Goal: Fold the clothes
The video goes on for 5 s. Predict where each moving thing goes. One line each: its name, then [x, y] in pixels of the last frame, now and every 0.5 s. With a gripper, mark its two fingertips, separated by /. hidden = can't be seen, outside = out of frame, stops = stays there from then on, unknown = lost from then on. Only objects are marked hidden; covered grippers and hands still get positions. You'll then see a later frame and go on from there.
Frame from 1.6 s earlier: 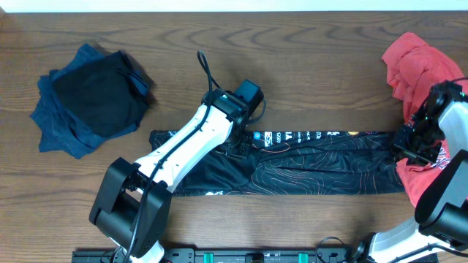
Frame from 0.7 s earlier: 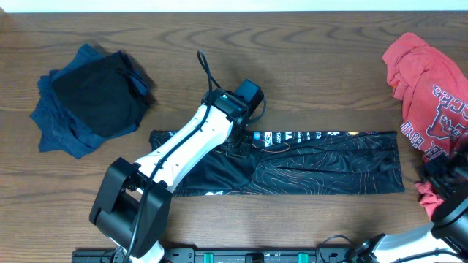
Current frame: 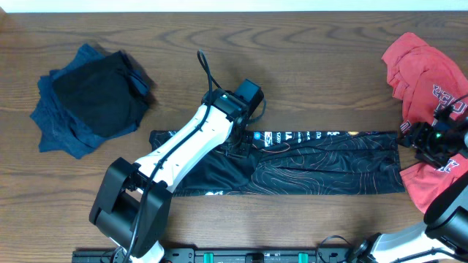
black printed jersey: [279, 163] [279, 163] [279, 163] [279, 163] [279, 162] [267, 162] [259, 162] stops
robot's left gripper: [237, 150]/[244, 151] [237, 150]/[244, 151] [238, 149]/[244, 151] [238, 149]/[244, 151] [227, 140]/[232, 141] [214, 131]/[220, 131] stops
robot's right gripper: [398, 141]/[415, 155] [386, 151]/[406, 163] [384, 158]/[400, 169] [383, 162]/[385, 163] [398, 155]/[398, 155] [364, 148]/[364, 148] [327, 156]/[328, 156] [315, 156]/[319, 156] [300, 153]/[308, 153] [331, 157]/[345, 156] [340, 174]/[353, 175]

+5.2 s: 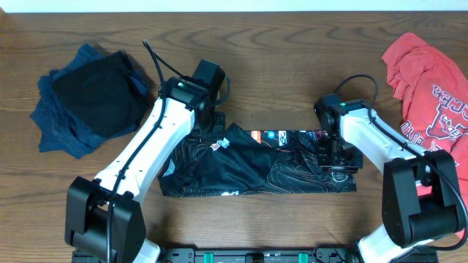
robot's left gripper: [213, 132]/[219, 132] [213, 132]/[219, 132] [213, 132]/[219, 132] [213, 132]/[219, 132] [190, 136]/[205, 136] [169, 150]/[190, 150] [174, 155]/[194, 156] [169, 158]/[190, 158] [164, 153]/[192, 154] [170, 156]/[196, 157] [191, 162]/[192, 162]
robot's right gripper: [332, 174]/[345, 174] [304, 179]/[316, 177] [286, 182]/[297, 178] [296, 145]/[310, 142] [307, 139]/[327, 137] [331, 137]/[353, 139] stops

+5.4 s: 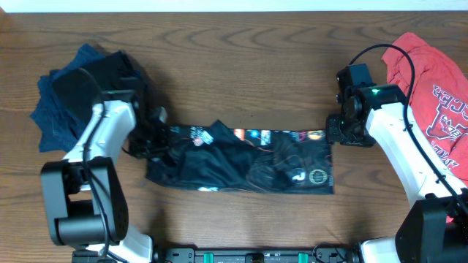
black printed jersey: [241, 159] [246, 160] [251, 160] [257, 161] [260, 161] [263, 161] stops
robot's left gripper: [168, 148]/[169, 148] [166, 140]/[167, 140] [229, 146]/[230, 146] [268, 148]/[269, 149] [282, 150]/[282, 151] [294, 153]/[294, 153] [296, 148]/[300, 149] [278, 143]/[293, 145] [228, 123]/[241, 122] [229, 131]/[241, 130] [233, 138]/[245, 138]
robot's right gripper: [332, 139]/[354, 141] [332, 139]/[354, 141] [335, 141]/[357, 143] [336, 143]/[359, 145] [336, 143]/[359, 146] [336, 144]/[359, 146] [336, 144]/[359, 146] [332, 141]/[354, 142] [272, 132]/[286, 126] [266, 147]/[281, 141] [290, 157]/[308, 152]

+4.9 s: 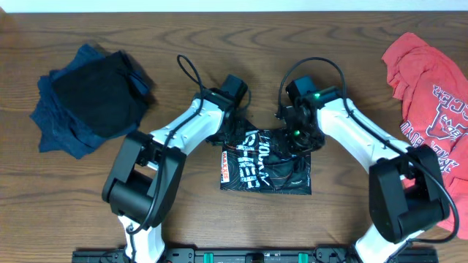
robot's right gripper: [281, 157]/[299, 152] [320, 147]/[340, 148] [301, 137]/[319, 136] [268, 160]/[285, 153] [285, 171]/[286, 170] [315, 172]/[318, 171] [314, 163]/[321, 162] [292, 138]/[301, 136] [285, 145]/[298, 139] [288, 148]/[298, 143] [298, 142]/[298, 142]

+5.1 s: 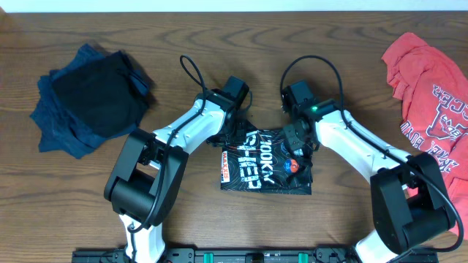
black printed jersey: [266, 161] [272, 158] [270, 158] [265, 160] [265, 160] [270, 161] [263, 154] [230, 133] [197, 113] [185, 95] [157, 73]
robot's left gripper: [233, 138]/[245, 138] [233, 138]/[245, 138] [226, 146]/[237, 146] [209, 144]/[230, 141] [215, 148]/[240, 143] [230, 155]/[252, 150] [242, 157]/[244, 156] [218, 136]/[219, 136] [170, 86]/[171, 86] [158, 76]/[159, 76] [126, 47]/[127, 47]
robot's right gripper: [303, 137]/[303, 137] [328, 128]/[335, 128] [318, 148]/[329, 147] [305, 159]/[314, 157] [303, 156]/[314, 154] stops

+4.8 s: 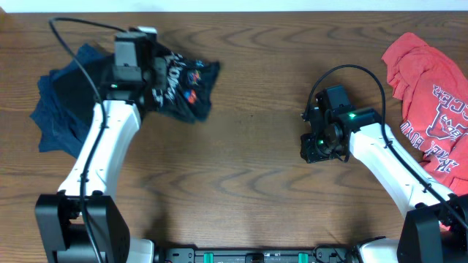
black printed jersey: [178, 84] [135, 75] [98, 77] stops
robot's left gripper: [150, 54]/[151, 54] [82, 49]/[83, 49] [45, 74]/[46, 73] [39, 83]/[48, 79] [7, 82]/[45, 62] [111, 49]/[123, 49] [124, 56]/[138, 59] [121, 61]/[137, 66] [146, 66]/[151, 69] [143, 68]/[148, 70] [104, 38]/[110, 39]

